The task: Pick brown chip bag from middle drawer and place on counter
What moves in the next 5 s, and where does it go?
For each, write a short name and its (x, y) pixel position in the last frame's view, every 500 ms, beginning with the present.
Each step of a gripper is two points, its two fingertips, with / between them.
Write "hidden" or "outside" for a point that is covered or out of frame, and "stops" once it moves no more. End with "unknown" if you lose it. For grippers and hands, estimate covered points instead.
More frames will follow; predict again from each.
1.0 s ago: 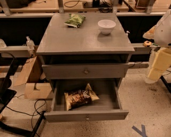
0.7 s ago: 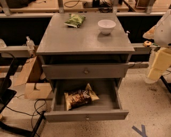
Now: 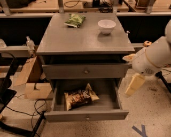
robot gripper: (123, 58)/(126, 95) (108, 71)/(109, 104) (105, 69)/(103, 100) (104, 68)/(98, 97) (96, 72)/(92, 100) (89, 80)/(86, 105) (84, 83)/(82, 106) (79, 83)/(78, 106) (74, 88)/(74, 107) (73, 92)/(73, 106) (71, 96)/(72, 105)

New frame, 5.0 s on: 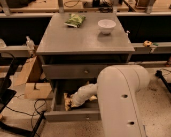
brown chip bag: (79, 98) (80, 98) (82, 97) (87, 91) (93, 79) (98, 60) (100, 39) (98, 37) (90, 30) (82, 28) (79, 26)
robot gripper: (71, 96)/(72, 105) (70, 97)/(71, 105) (72, 94)/(74, 100) (76, 86)/(78, 92) (82, 73)/(84, 79) (84, 51)/(87, 59) (85, 29)/(87, 37) (83, 27)/(85, 35) (77, 21)/(79, 29) (70, 21)/(72, 27) (67, 18)/(69, 25)

